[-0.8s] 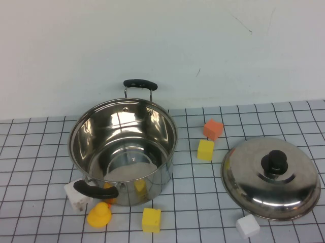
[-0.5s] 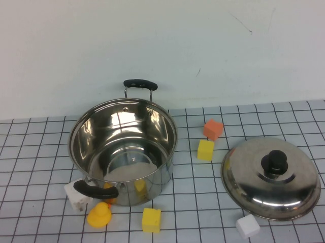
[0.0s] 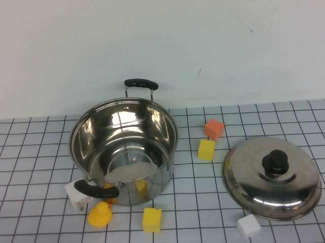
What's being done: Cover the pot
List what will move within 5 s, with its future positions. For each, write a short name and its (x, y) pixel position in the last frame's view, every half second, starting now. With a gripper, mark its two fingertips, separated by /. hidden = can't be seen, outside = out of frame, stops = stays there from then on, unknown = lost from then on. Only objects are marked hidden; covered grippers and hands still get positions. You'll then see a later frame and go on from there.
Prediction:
steel lid with black knob: (271, 178) (271, 178) (271, 178) (271, 178) (271, 178) (271, 178) (272, 177) (279, 136) (239, 77) (144, 111) (122, 132)
robot's right gripper: outside outside outside outside (311, 114)/outside (266, 150)/(296, 144) (261, 165)/(286, 161) (284, 121)/(300, 121) (251, 21)/(271, 13) (123, 83)/(138, 74) (101, 104)/(115, 94)

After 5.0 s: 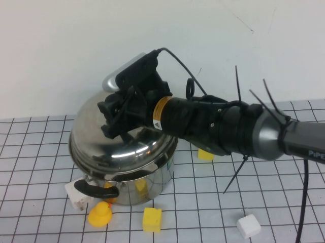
steel lid with black knob: (122, 132) (123, 139) (122, 139) stops
robot's right gripper: (101, 104)/(115, 94) (101, 114)/(115, 104) (99, 115)/(113, 106) (97, 115)/(120, 100) (147, 66)/(156, 61) (292, 87)/(292, 87) outside outside outside outside outside

